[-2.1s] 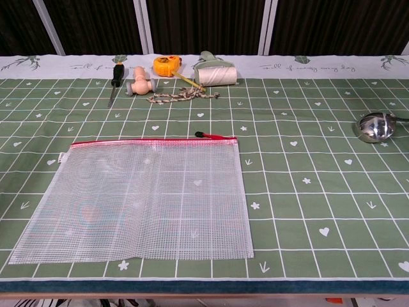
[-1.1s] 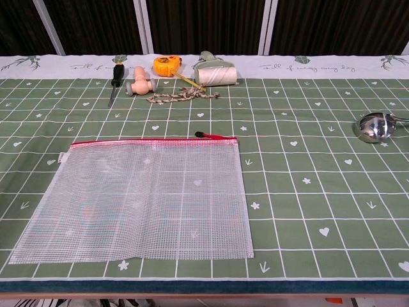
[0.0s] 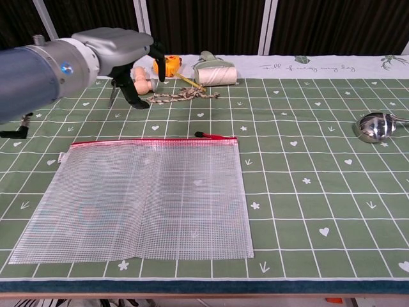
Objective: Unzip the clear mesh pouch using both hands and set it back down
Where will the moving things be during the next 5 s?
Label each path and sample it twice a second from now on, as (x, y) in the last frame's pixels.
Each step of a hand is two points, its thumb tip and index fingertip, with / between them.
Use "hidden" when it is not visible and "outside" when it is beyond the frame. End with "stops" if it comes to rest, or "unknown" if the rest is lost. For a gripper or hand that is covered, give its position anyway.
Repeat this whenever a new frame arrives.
clear mesh pouch with red zipper: (141, 201) (141, 201) (141, 201) (141, 201) (141, 201) (141, 201) (142, 197) (166, 174) (192, 153) (205, 145) (215, 139)
left robot hand: (148, 106)/(162, 80) (177, 123)/(187, 105) (196, 138)/(204, 123) (204, 142)/(212, 130) (206, 143)/(211, 133) (204, 143)/(209, 136) (213, 118)/(218, 112) (230, 70)/(235, 64) (244, 38)/(250, 31) (254, 22)/(260, 15) (259, 12)/(265, 6)
right robot hand: outside outside outside outside outside outside outside outside outside (351, 40)/(377, 48) (297, 49)/(330, 55)

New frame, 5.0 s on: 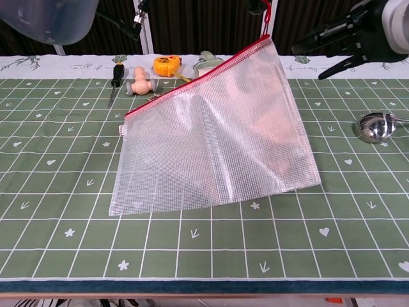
clear mesh pouch with red zipper: (215, 138) (216, 138) (219, 135) (219, 134) (219, 131) (220, 129) (220, 127) (221, 126) (227, 121) (238, 113) (248, 101)
left robot hand: (259, 12)/(265, 5) (261, 12)/(267, 5) (261, 8)/(266, 2) (258, 5)/(264, 1) (257, 1)/(262, 0) (256, 0)/(262, 0) (255, 0)/(261, 0) (253, 1)/(258, 0) (237, 6)/(243, 0) (216, 14)/(221, 6) (204, 17)/(210, 8)
right robot hand: (293, 49)/(327, 56) (272, 50)/(305, 59) (262, 47)/(293, 58) (255, 42)/(285, 54) (255, 39)/(283, 52) (259, 33)/(284, 48) (260, 31)/(282, 47) (261, 29)/(279, 39) (264, 21)/(272, 24) (267, 7)/(273, 9) (278, 0)/(284, 0)

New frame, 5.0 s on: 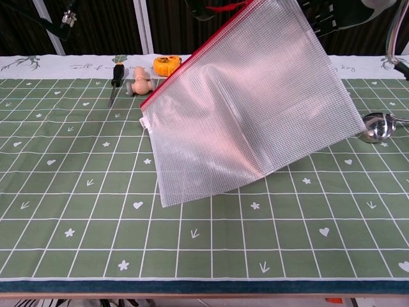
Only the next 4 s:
clear mesh pouch with red zipper: (248, 101) (224, 80) (219, 73) (225, 66) (227, 58) (228, 60) (228, 87) (224, 110) (222, 113)
left robot hand: (204, 17)/(210, 8) (166, 12)/(171, 4) (128, 4)/(134, 0) outside outside outside outside (58, 28)/(51, 15) outside
right robot hand: (278, 0)/(284, 0) (297, 0)/(303, 0) (313, 0)/(317, 0) (326, 0)/(330, 0) (334, 0)/(337, 0) (333, 1)/(338, 2) (324, 8)/(340, 15) (352, 32)/(378, 41) outside

